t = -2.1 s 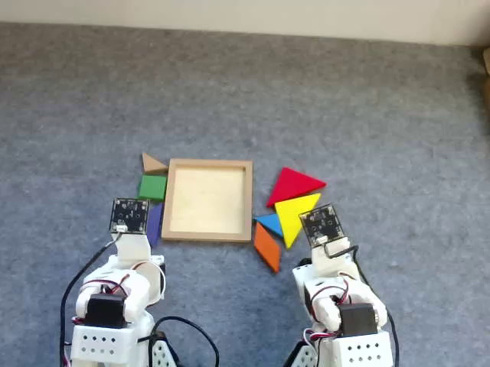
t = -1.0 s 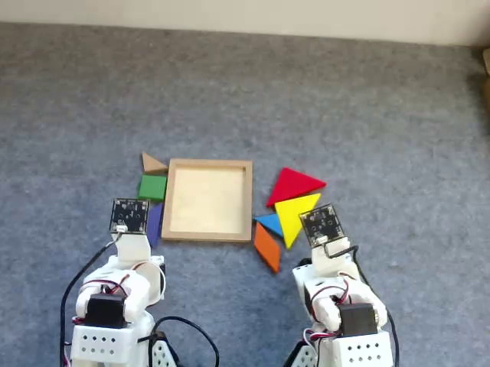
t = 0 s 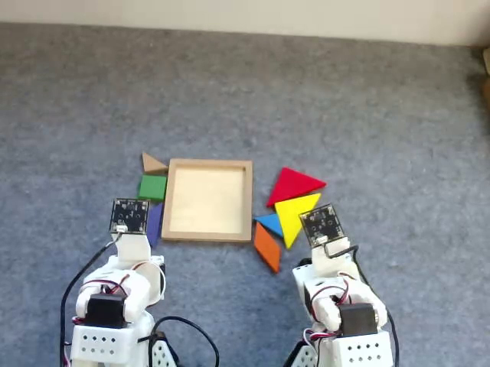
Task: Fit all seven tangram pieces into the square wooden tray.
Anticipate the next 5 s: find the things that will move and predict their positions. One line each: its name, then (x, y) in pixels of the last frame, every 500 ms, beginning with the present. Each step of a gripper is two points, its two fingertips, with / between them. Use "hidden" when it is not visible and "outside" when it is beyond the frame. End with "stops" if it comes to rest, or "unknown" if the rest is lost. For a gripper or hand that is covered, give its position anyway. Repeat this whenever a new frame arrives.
yellow large triangle: (295, 215) (295, 215) (295, 215) (295, 215) (295, 215) (295, 215) (297, 218) (299, 220) (300, 221) stops
right gripper: (312, 268)/(318, 266) (316, 265)/(322, 263) (342, 231)/(349, 232) (335, 213)/(344, 217) (303, 209)/(318, 215) (284, 206)/(309, 215) (279, 205)/(312, 216) (280, 208)/(312, 218) (281, 209)/(312, 218) (283, 211)/(312, 219) (285, 210)/(314, 218)

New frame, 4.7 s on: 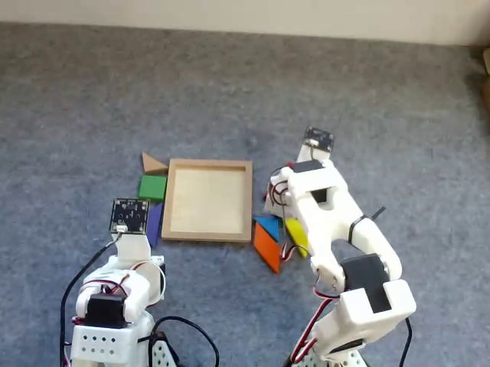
yellow large triangle: (302, 222) (304, 220) (303, 218) (289, 214) hidden (236, 203) stops
right gripper: (283, 212)/(312, 219) (286, 209)/(315, 217) (285, 207)/(314, 214) (263, 203)/(292, 206) (237, 198)/(266, 200) (220, 195)/(248, 198) (219, 193)/(248, 196) (243, 185)/(274, 191) (268, 177)/(300, 185) (274, 177)/(305, 182) (281, 187)/(311, 185)

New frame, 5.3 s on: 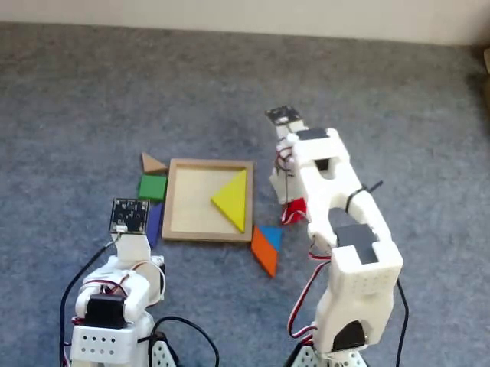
red large triangle: (300, 197) (312, 203) (312, 203) (312, 203) (312, 203) (312, 203) (312, 203) (312, 204) (312, 205) (311, 206) (308, 207)
right gripper: (291, 199)/(318, 190) (304, 203)/(329, 191) (309, 186)/(339, 180) (302, 177)/(335, 184) (299, 180)/(329, 201) (297, 185)/(327, 211) (299, 185)/(327, 214) (302, 185)/(326, 213) (302, 185)/(325, 212) (300, 187)/(325, 212) (295, 189)/(326, 214)

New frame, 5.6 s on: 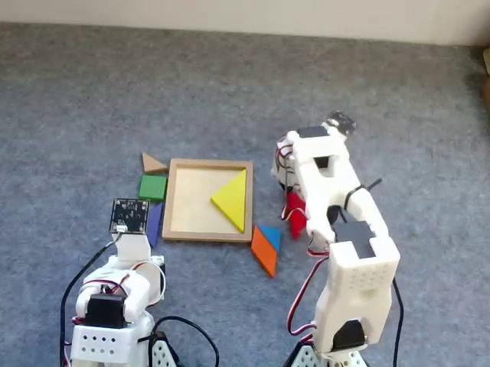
red large triangle: (305, 208) (304, 208) (304, 208) (304, 207) (303, 206) (304, 205) (304, 203) (305, 201) (286, 191) hidden hidden
right gripper: (289, 192)/(328, 216) (284, 191)/(326, 215) (285, 192)/(326, 216) (286, 193)/(323, 215) (286, 191)/(317, 212) (286, 191)/(315, 209) (286, 192)/(317, 203) (286, 193)/(318, 197) (268, 192)/(299, 186) (241, 193)/(262, 173) (218, 194)/(228, 167)

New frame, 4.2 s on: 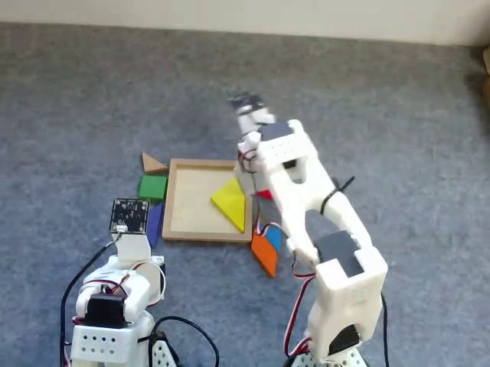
red large triangle: (276, 186) hidden hidden hidden hidden (210, 178) stops
orange parallelogram: (264, 251) (264, 251) hidden hidden (264, 251) (264, 251) (264, 251) (264, 251) (269, 242) (269, 239) (263, 227)
right gripper: (259, 191)/(289, 180) (230, 193)/(244, 168) (211, 195)/(217, 167) (210, 199)/(217, 169) (214, 199)/(223, 165) (219, 187)/(243, 163) (236, 221)/(259, 199) (254, 256)/(275, 234) (262, 254)/(281, 237) (261, 249)/(277, 234) (259, 239)/(274, 226)

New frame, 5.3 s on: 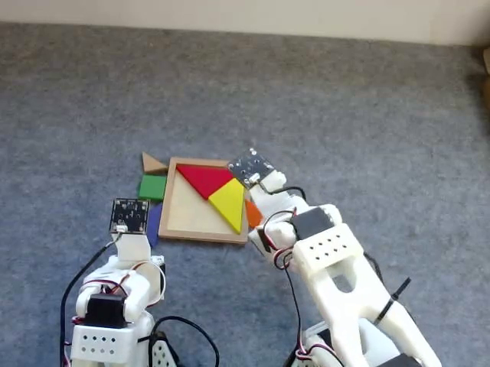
orange parallelogram: (259, 219) (203, 196) (181, 206) (181, 206) (181, 206) (182, 208) (186, 210) (197, 211) (206, 213) (210, 218) (214, 222)
right gripper: (258, 232)/(272, 219) (214, 216)/(227, 203) (209, 231)/(227, 210) (193, 215)/(211, 195) (182, 217)/(199, 198) (184, 220)/(199, 203) (191, 221)/(204, 206) (206, 221)/(220, 206) (219, 221)/(232, 208) (222, 227)/(234, 214) (224, 233)/(235, 220)

